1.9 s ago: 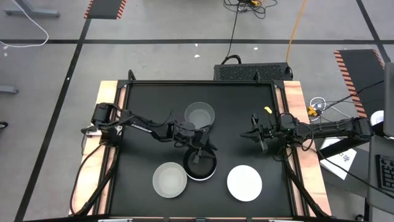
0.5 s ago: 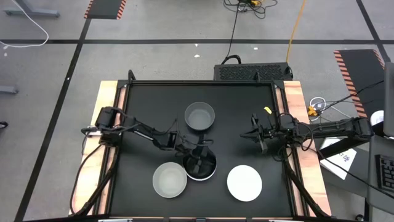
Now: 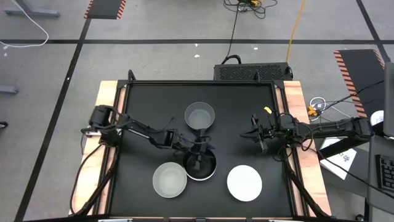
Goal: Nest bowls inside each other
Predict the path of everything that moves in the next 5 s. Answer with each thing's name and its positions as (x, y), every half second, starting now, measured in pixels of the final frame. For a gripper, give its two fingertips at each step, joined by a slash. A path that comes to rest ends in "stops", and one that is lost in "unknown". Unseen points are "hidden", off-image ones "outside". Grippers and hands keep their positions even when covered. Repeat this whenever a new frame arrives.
left gripper: (215, 148)/(214, 158) (197, 147)/(195, 157) (195, 152)/(191, 162) (190, 154)/(187, 164) (189, 157)/(187, 166) (190, 158)/(188, 167) (191, 155)/(189, 164) (187, 149)/(185, 159) (173, 138)/(173, 148) (167, 132)/(166, 142) (166, 132)/(166, 142)
right gripper: (239, 134)/(239, 136) (239, 134)/(239, 136) (240, 134)/(240, 136) (240, 134)/(240, 136) (240, 133)/(240, 135) (240, 134)/(240, 136) (239, 138)/(239, 139) (237, 140)/(237, 141) (233, 140)/(233, 142) (224, 148)/(224, 150) (215, 158)/(215, 160)

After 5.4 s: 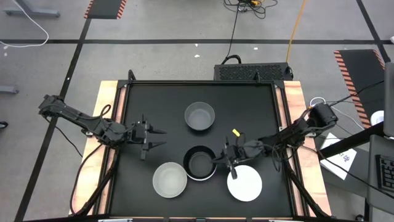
left gripper: (166, 132)/(166, 142) (167, 134)/(166, 144) (174, 145)/(172, 155) (178, 148)/(177, 157) (183, 151)/(180, 161) (186, 155)/(183, 164) (187, 157)/(185, 165) (187, 157)/(185, 165) (187, 157)/(185, 165) (186, 156)/(184, 165) (183, 154)/(180, 164)

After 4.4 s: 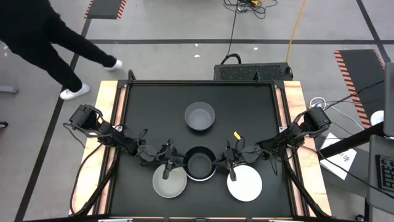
left gripper: (187, 157)/(185, 165) (183, 155)/(181, 164) (180, 153)/(177, 163) (171, 152)/(167, 163) (161, 147)/(159, 157) (158, 143)/(157, 153) (160, 137)/(159, 147) (160, 131)/(160, 138) (157, 128)/(157, 133) (152, 127)/(152, 130) (147, 125)/(147, 128)
right gripper: (212, 162)/(212, 164) (215, 162)/(215, 164) (217, 162)/(218, 164) (227, 159)/(228, 161) (237, 153)/(241, 158) (239, 146)/(242, 150) (238, 139)/(238, 140) (238, 133)/(238, 135) (241, 130)/(241, 131) (246, 128)/(246, 130) (251, 127)/(251, 129)

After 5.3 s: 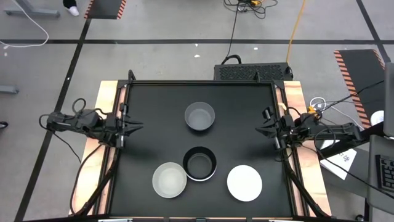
left gripper: (143, 123)/(143, 126) (139, 118)/(139, 121) (138, 107)/(138, 110) (134, 100)/(135, 102) (132, 96)/(133, 98) (137, 97)/(138, 100) (143, 108)/(144, 110) (150, 118)/(150, 120) (153, 122)/(153, 125) stops
right gripper: (255, 128)/(255, 129) (257, 127)/(257, 129) (255, 119)/(255, 121) (255, 113)/(255, 115) (256, 110)/(255, 112) (252, 109)/(252, 111) (250, 116)/(250, 117) (248, 122)/(248, 124) (247, 127)/(247, 129) (247, 134)/(247, 136) (246, 142)/(247, 144)

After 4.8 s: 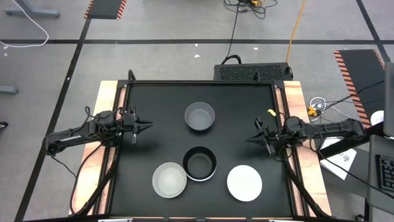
right gripper: (246, 139)/(246, 141) (247, 147)/(249, 149) (248, 153)/(251, 156) (245, 157)/(250, 160) (242, 160)/(249, 165) (243, 169)/(253, 173) (246, 170)/(255, 175) (248, 168)/(256, 173) (249, 168)/(256, 171) (250, 170)/(254, 169) (249, 168)/(253, 168)

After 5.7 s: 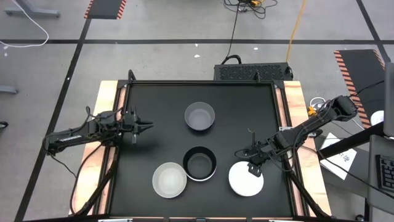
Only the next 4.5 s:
white bowl: (246, 179) (246, 177) (246, 175) (246, 172) (247, 169) (244, 165) (236, 160) (224, 154) (212, 151) (204, 152)
right gripper: (249, 166)/(252, 166) (246, 162)/(249, 162) (244, 158)/(246, 158) (244, 155)/(246, 155) (246, 152)/(248, 152) (245, 147)/(247, 147) (236, 142)/(238, 142) (221, 137)/(223, 136) (209, 135)/(210, 134) (200, 138)/(202, 136)

